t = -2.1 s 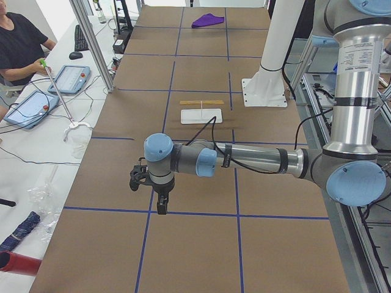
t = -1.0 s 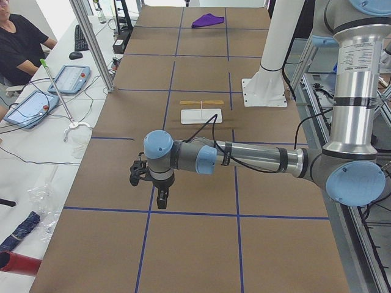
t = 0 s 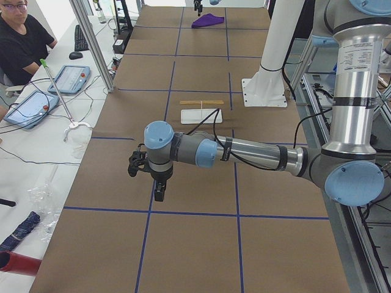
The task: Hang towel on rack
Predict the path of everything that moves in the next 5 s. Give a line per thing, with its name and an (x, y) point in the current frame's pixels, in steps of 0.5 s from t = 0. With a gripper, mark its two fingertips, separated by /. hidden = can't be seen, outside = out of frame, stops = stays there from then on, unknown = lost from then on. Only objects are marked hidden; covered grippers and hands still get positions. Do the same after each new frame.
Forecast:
purple towel: (208, 21) (208, 21) (208, 21) (207, 21) (205, 21) (202, 20) (194, 16) (183, 22) (173, 29) (171, 36) (182, 44)
robot's left gripper: (161, 198)/(165, 178) (161, 198)/(165, 177) (161, 197)/(165, 177) (161, 197)/(165, 177) (160, 197)/(165, 176) (160, 196)/(165, 175) (156, 192)/(162, 172) (146, 184)/(156, 165) (140, 176)/(151, 158) (139, 160)/(148, 142) (139, 130)/(145, 111)
robot's right gripper: (199, 16)/(196, 11) (204, 19)/(201, 15) (206, 21)/(203, 17) (207, 22)/(204, 18) (206, 22)/(203, 19) (203, 21)/(203, 20) (195, 12)/(194, 12) (179, 5)/(179, 5) (167, 18)/(167, 18) (170, 32)/(169, 32) (182, 37)/(181, 37)

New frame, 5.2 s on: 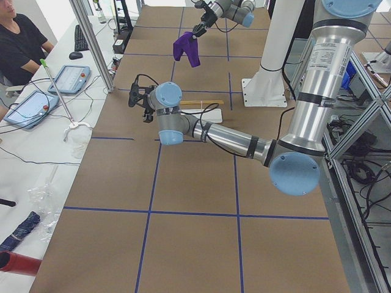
purple towel: (187, 48) (190, 49) (194, 51) stops
robot's left gripper: (144, 115)/(148, 96) (157, 86)/(155, 67) (175, 64)/(171, 47) (181, 58)/(176, 42) (182, 58)/(177, 42) (184, 56)/(179, 40) (185, 56)/(180, 41) (185, 57)/(180, 42) (185, 57)/(180, 41) (186, 55)/(181, 40) (188, 54)/(183, 39)
robot's right gripper: (189, 41)/(189, 41) (197, 45)/(196, 45) (197, 46)/(197, 45) (198, 44)/(198, 44) stops

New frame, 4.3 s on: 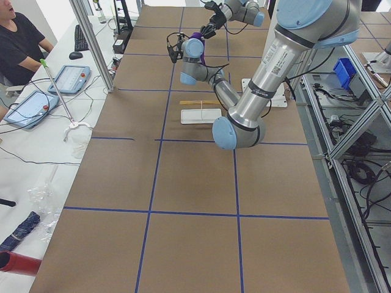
purple towel: (196, 49) (196, 49) (196, 49) (195, 52) (193, 57) (191, 63) hidden hidden (180, 66) (186, 73) (196, 83)
robot's left gripper: (185, 56)/(180, 40) (187, 55)/(182, 39) (187, 53)/(184, 40) (187, 46)/(186, 45) (187, 46)/(187, 45) (187, 46)/(187, 45) (187, 46)/(186, 45) (186, 46)/(186, 45) (176, 46)/(176, 46) (173, 53)/(173, 52) (188, 68)/(188, 68)
robot's right gripper: (197, 42)/(197, 42) (197, 42)/(197, 42) (197, 42)/(197, 42) (197, 41)/(197, 41) (200, 41)/(196, 39) (203, 40)/(196, 37) (205, 38)/(197, 35) (212, 31)/(204, 27) (206, 27)/(201, 21) (200, 14)/(196, 7) (198, 7)/(196, 2)

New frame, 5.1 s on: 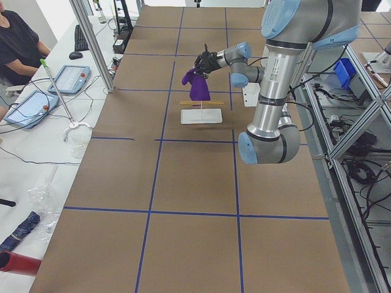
purple towel: (198, 85) (198, 94) (198, 103) (198, 109) stops
robot's left gripper: (190, 73)/(190, 72) (193, 94)/(193, 93) (193, 107)/(193, 107) (197, 113)/(194, 102) (202, 110)/(198, 95) (195, 106)/(194, 92) (184, 109)/(187, 96) (166, 129)/(172, 116) (153, 179)/(162, 162) (156, 210)/(164, 190) (172, 216)/(177, 194)

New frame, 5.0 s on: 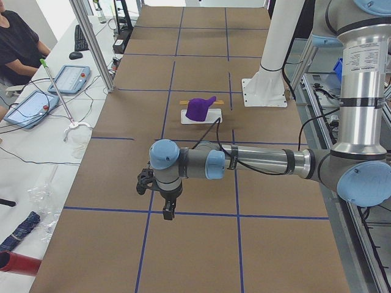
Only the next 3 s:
robot's left gripper: (171, 216)/(176, 195) (180, 215)/(183, 193) (179, 213)/(182, 191) (177, 212)/(181, 190) stops

